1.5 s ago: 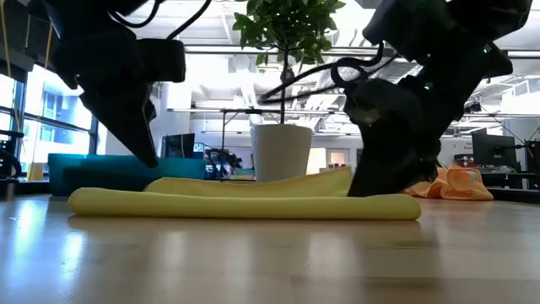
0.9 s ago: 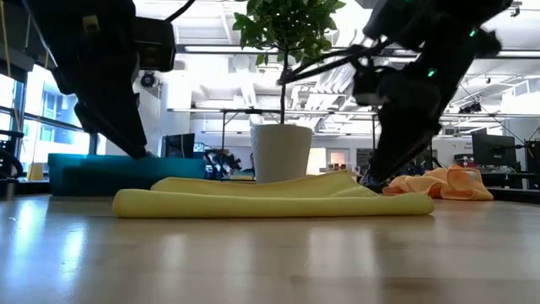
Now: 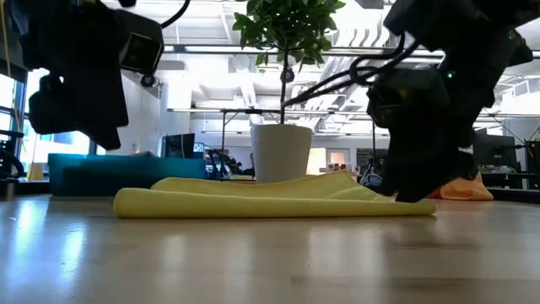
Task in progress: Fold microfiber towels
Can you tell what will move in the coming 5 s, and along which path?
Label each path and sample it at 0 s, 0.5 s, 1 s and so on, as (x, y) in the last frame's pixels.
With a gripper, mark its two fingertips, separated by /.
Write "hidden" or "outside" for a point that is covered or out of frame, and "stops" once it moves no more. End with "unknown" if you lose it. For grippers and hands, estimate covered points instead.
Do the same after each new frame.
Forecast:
yellow microfiber towel: (273, 198) (288, 199) (304, 199) (304, 199) (304, 199) (305, 199) (308, 195) (316, 187) (334, 183) (375, 178) (398, 176)
robot's left gripper: (116, 149)/(123, 130) (92, 143)/(91, 122) (82, 154)/(70, 136) (30, 161)/(8, 146) (22, 163)/outside (19, 165)/outside (22, 164)/outside (47, 163)/(34, 152) (79, 156)/(70, 143) (91, 154)/(85, 142) (99, 155)/(94, 143)
robot's right gripper: (383, 195)/(396, 208) (407, 190)/(416, 192) (308, 100)/(306, 115) (259, 178)/(260, 177) (246, 195)/(247, 189) (251, 220)/(253, 211) (257, 202)/(258, 202) (305, 164)/(305, 164) (323, 158)/(323, 158) (377, 141)/(377, 141) (410, 130)/(410, 130)

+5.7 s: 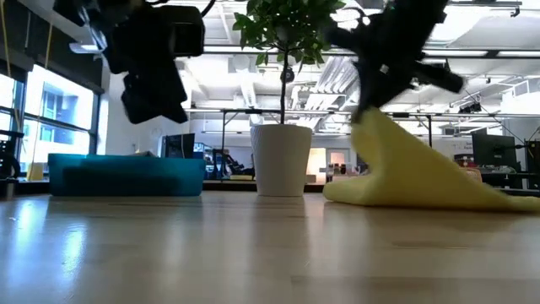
yellow microfiber towel: (406, 175) (406, 177) (412, 177) (439, 170) (453, 169) (449, 193) (447, 199) (447, 200) (446, 200) (379, 199) (349, 199)
robot's left gripper: (184, 121)/(184, 104) (192, 120)/(190, 104) (188, 119)/(185, 102) (188, 120)/(183, 104) (188, 120)/(184, 104) (194, 117)/(192, 100) (237, 78)/(240, 57) (243, 104)/(254, 82) (272, 87)/(283, 59) (287, 77)/(297, 50) (287, 116)/(295, 107)
robot's right gripper: (359, 123)/(359, 123) (320, 103)/(320, 103) (410, 128)/(410, 128) (452, 118)/(452, 118) (476, 111)/(476, 111) (492, 121)/(513, 120) (468, 114)/(488, 114) (489, 144)/(506, 142) (489, 203)/(506, 213) (385, 168)/(397, 184) (382, 169)/(392, 183)

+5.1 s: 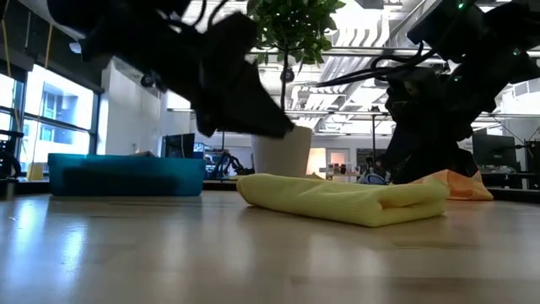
yellow microfiber towel: (343, 199) (340, 200) (336, 200) (328, 202) (313, 209) (291, 215) (289, 214) (278, 210) (258, 204) (247, 191) (232, 173)
robot's left gripper: (286, 133)/(293, 127) (280, 182)/(286, 184) (267, 199)/(274, 201) (250, 211)/(255, 215) (202, 228)/(205, 226) (207, 151)/(215, 139) (192, 177)/(204, 163) (213, 207)/(233, 193) (226, 209)/(245, 193) (236, 202)/(238, 200) (227, 154)/(228, 154)
robot's right gripper: (383, 171)/(394, 185) (392, 180)/(403, 192) (413, 197)/(425, 206) (415, 199)/(427, 208) (378, 171)/(391, 185) (346, 111)/(355, 131) (348, 136)/(356, 163) (363, 200)/(369, 211) (338, 198)/(346, 206) (333, 182)/(342, 192) (345, 118)/(353, 131)

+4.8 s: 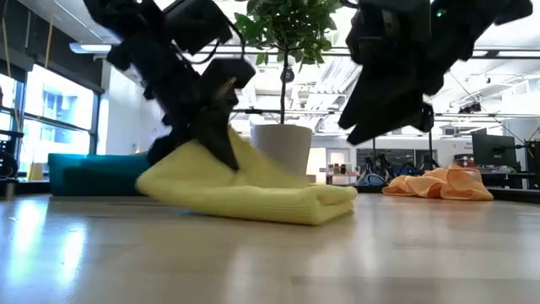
yellow microfiber towel: (240, 184) (219, 155) (166, 143) (125, 138) (109, 142) (111, 146) (113, 151) stops
robot's left gripper: (233, 176)/(234, 176) (213, 136)/(214, 136) (162, 136)/(163, 136) (111, 132)/(112, 132) (102, 135)/(111, 137) (144, 102)/(157, 97) outside outside outside outside outside
robot's right gripper: (341, 129)/(349, 143) (345, 119)/(353, 132) (343, 119)/(352, 131) (343, 120)/(352, 132) (345, 121)/(353, 133) (384, 166)/(395, 168) (425, 175)/(434, 169) (423, 177)/(432, 171) (433, 189)/(439, 181) (437, 187)/(437, 187) (413, 201)/(413, 201)

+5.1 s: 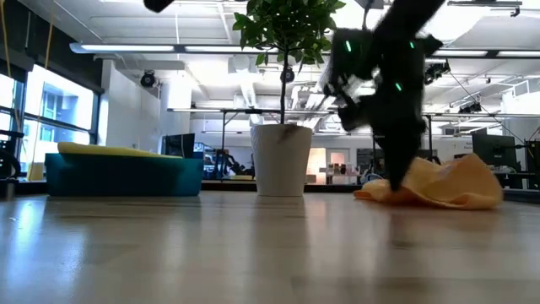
orange microfiber towel: (437, 185) (381, 167) (326, 149) (299, 141) (289, 143) (274, 145) (275, 149) (274, 148) (263, 143) (257, 139) (254, 136)
robot's left gripper: outside (228, 5)/outside (233, 12)/outside (261, 31)/(267, 16) (254, 54)/(261, 46) (225, 82)/(234, 78) (226, 83)/(236, 74) (242, 55)/(256, 48) (216, 83)/(228, 81) (202, 100)/(211, 99) (205, 105)/(210, 105)
robot's right gripper: (397, 193)/(397, 193) (284, 43)/(284, 43) (281, 23)/(281, 23) (264, 23)/(264, 23) (257, 21)/(257, 21) (261, 29)/(261, 29) (261, 39)/(261, 39) (253, 31)/(253, 31) (251, 29)/(251, 29) (250, 26)/(250, 26) (246, 20)/(246, 20)

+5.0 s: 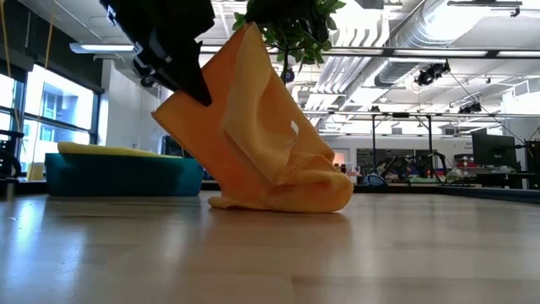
orange microfiber towel: (254, 136) (251, 134) (234, 133) (215, 145) (213, 146) (213, 146) (213, 146) (201, 134) (181, 113) (164, 101) (186, 103)
robot's left gripper: (205, 105)/(210, 105) (204, 106)/(209, 106) (201, 115)/(202, 115) (173, 104)/(173, 104) (181, 83)/(181, 83) (178, 77)/(178, 77) (178, 76)/(178, 76) (177, 77)/(177, 76) (132, 82)/(132, 82) (108, 11)/(108, 11) outside
robot's right gripper: (246, 20)/(246, 20) (243, 15)/(243, 15) (239, 10)/(239, 10) (267, 36)/(270, 48) (263, 19)/(261, 36) (266, 99)/(265, 111) (243, 165)/(244, 174) (255, 152)/(253, 166) (266, 137)/(267, 138) (302, 29)/(302, 29) outside

